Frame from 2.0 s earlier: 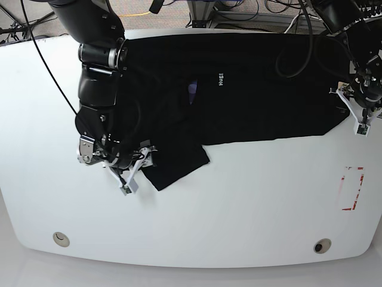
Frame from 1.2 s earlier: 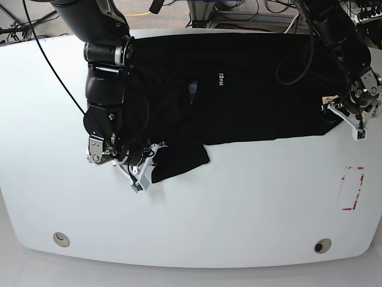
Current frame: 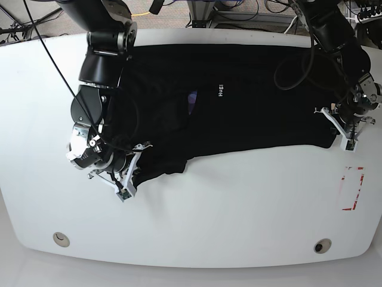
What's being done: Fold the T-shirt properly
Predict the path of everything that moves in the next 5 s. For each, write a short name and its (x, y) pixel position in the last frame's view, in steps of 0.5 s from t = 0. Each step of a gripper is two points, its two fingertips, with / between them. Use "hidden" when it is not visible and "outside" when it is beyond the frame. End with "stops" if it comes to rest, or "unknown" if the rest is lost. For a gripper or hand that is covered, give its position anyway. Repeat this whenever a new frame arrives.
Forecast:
black T-shirt: (218, 104) (222, 91) (226, 78) (230, 72) (233, 68) (238, 68) (240, 75) (232, 86) (223, 98) stops
robot's left gripper: (336, 136)/(334, 136) (343, 129)/(341, 129) (348, 112)/(346, 112) (353, 99)/(351, 99) (359, 101)/(345, 95) (369, 79)/(355, 74) (358, 67)/(348, 64) (339, 97)/(330, 93) (358, 91)/(346, 87) (359, 141)/(339, 140) (340, 155)/(322, 155)
robot's right gripper: (138, 168)/(137, 169) (120, 136)/(119, 136) (118, 91)/(117, 92) (122, 73)/(121, 74) (126, 69)/(107, 76) (151, 78)/(133, 86) (149, 73)/(144, 75) (125, 97)/(121, 98) (117, 97)/(113, 98) (121, 99)/(117, 100) (124, 101)/(119, 102)

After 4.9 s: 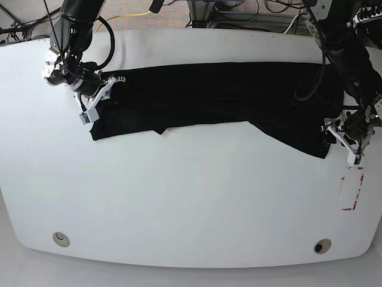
black T-shirt: (223, 100) (223, 100) (223, 100) (223, 100) (223, 100) (219, 97) (216, 96) stops
robot's left gripper: (343, 153)/(325, 152) (332, 156)/(315, 156) (323, 158)/(308, 156) (317, 158)/(316, 158) (332, 152)/(330, 152) (352, 117)/(350, 116) (353, 97)/(340, 93) (353, 99)/(336, 95) (362, 96)/(348, 96) (362, 85)/(348, 88) (351, 88)/(338, 90)
robot's right gripper: (124, 101)/(120, 101) (124, 101)/(120, 102) (124, 101)/(120, 102) (124, 101)/(120, 102) (124, 101)/(120, 102) (124, 103)/(120, 104) (126, 104)/(122, 104) (131, 102)/(123, 104) (138, 107)/(121, 112) stops

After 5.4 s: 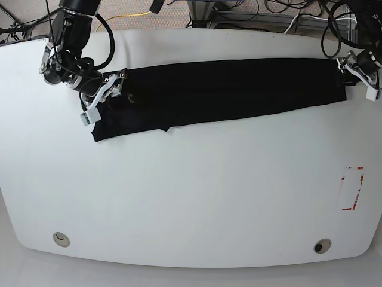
black T-shirt: (214, 96) (216, 96) (217, 98) (212, 102) (197, 103) (193, 102) (193, 102) (192, 102) (191, 102) (195, 100) (169, 109)
robot's left gripper: (349, 89)/(334, 91) (344, 90)/(343, 90) (351, 106)/(349, 105) (302, 118)/(300, 117) (257, 126)/(255, 124) (237, 119)/(231, 113) (234, 137)/(217, 121) (284, 123)/(275, 118) (276, 114)/(272, 112) (277, 112)/(273, 110) (253, 110)/(249, 109)
robot's right gripper: (140, 103)/(123, 108) (136, 105)/(126, 108) (129, 107)/(128, 107) (133, 106)/(132, 106) (136, 105)/(134, 106) (136, 106)/(135, 106) (136, 106)/(135, 106) (127, 118)/(105, 121) (97, 111)/(83, 106) (139, 111)/(128, 110) (106, 124)/(104, 125)

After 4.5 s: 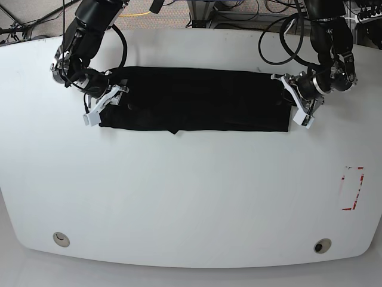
black T-shirt: (195, 100) (169, 109) (167, 114) (174, 113) (180, 111) (182, 111) (182, 110) stops
robot's left gripper: (277, 112)/(273, 110) (253, 110)/(249, 109) (220, 105)/(216, 103) (205, 99)/(201, 96) (205, 99)/(201, 96) (218, 109)/(211, 104) (290, 121)/(282, 117) (298, 105)/(290, 102) (298, 101)/(290, 98) (265, 109)/(257, 101) (209, 111)/(201, 102)
robot's right gripper: (139, 111)/(128, 110) (106, 124)/(104, 125) (129, 126)/(127, 127) (172, 123)/(171, 124) (191, 119)/(174, 130) (213, 115)/(190, 138) (199, 123)/(177, 139) (197, 97)/(177, 112) (254, 100)/(238, 118) (201, 124)/(182, 140) (164, 154)/(157, 157)

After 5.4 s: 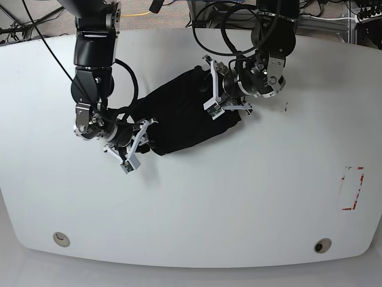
black T-shirt: (182, 112) (190, 124) (219, 113) (251, 105) (262, 104) (265, 106) (318, 98) (370, 92) (381, 91) stops
robot's left gripper: (211, 104)/(203, 96) (232, 125)/(225, 117) (257, 146)/(250, 138) (275, 163)/(266, 154) (256, 135)/(246, 128) (261, 123)/(250, 120) (298, 107)/(289, 103) (381, 99)/(373, 96) outside (346, 141)/(336, 138) (310, 94)/(299, 93)
robot's right gripper: (157, 146)/(148, 150) (153, 142)/(145, 146) (180, 105)/(171, 111) (225, 78)/(218, 87) (220, 93)/(212, 102) (171, 120)/(162, 126) (145, 129)/(135, 134) (144, 128)/(134, 133) (144, 126)/(133, 131) (134, 140)/(123, 146) (120, 100)/(110, 103)

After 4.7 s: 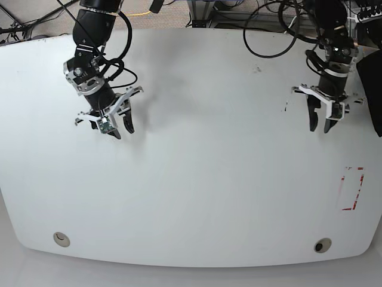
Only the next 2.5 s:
robot's left gripper: (328, 133)/(317, 132) (303, 59)/(292, 58) outside outside outside (265, 3)/(258, 3)
robot's right gripper: (129, 132)/(118, 137) (112, 69)/(102, 72) (126, 2)/(116, 4) outside (151, 3)/(143, 3) (146, 12)/(137, 12)

